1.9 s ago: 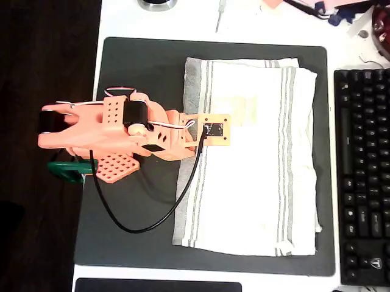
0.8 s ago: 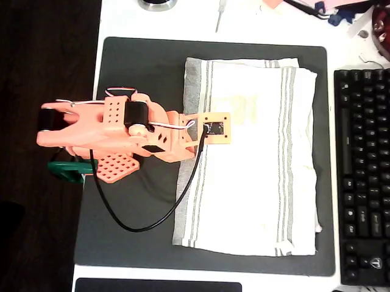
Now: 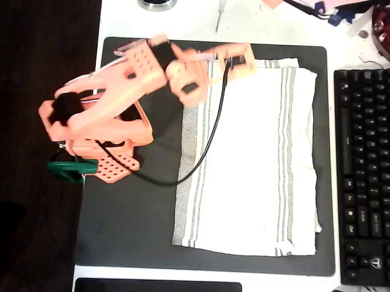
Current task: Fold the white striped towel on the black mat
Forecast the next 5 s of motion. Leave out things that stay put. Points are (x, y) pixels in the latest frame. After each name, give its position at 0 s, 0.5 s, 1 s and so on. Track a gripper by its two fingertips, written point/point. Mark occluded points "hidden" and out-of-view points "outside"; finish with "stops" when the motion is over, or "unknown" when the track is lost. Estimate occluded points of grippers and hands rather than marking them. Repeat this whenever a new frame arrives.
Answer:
white striped towel: (247, 158) (247, 158) (247, 158) (247, 158) (247, 152) (247, 144) (247, 142) (244, 169) stops
orange robot gripper: (208, 83)/(204, 85) (234, 57)/(230, 65) (249, 51)/(243, 64) (251, 60)/(245, 68) (256, 64)/(253, 67) (267, 63)/(264, 65) (272, 85)/(268, 86) (250, 196)/(246, 194) (241, 187)/(228, 195) (203, 147)/(187, 157) (187, 148)/(171, 158)

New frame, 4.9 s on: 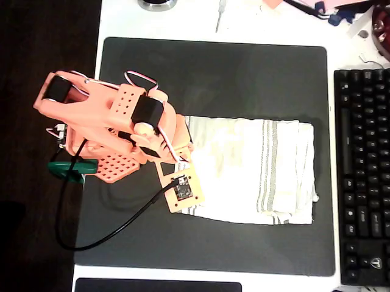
white striped towel: (244, 170) (244, 170) (244, 170) (243, 170) (232, 170) (227, 173) (240, 175) (253, 175) (258, 176) (257, 176) (255, 176)
orange robot gripper: (187, 147)/(171, 157) (189, 152)/(172, 163) (191, 155)/(173, 165) (185, 161)/(176, 165) (181, 160)/(177, 162) (186, 158)/(182, 160) (221, 158)/(216, 160) (274, 170)/(270, 172) (284, 172)/(279, 174) (281, 153)/(274, 157) (278, 135)/(269, 141)

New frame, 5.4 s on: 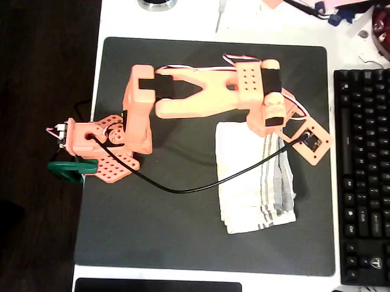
orange robot gripper: (275, 120)/(265, 127) (278, 135)/(270, 141) (278, 171)/(269, 177) (261, 188)/(253, 193) (231, 162)/(225, 166) (195, 145)/(191, 146) (186, 146)/(182, 146) stops

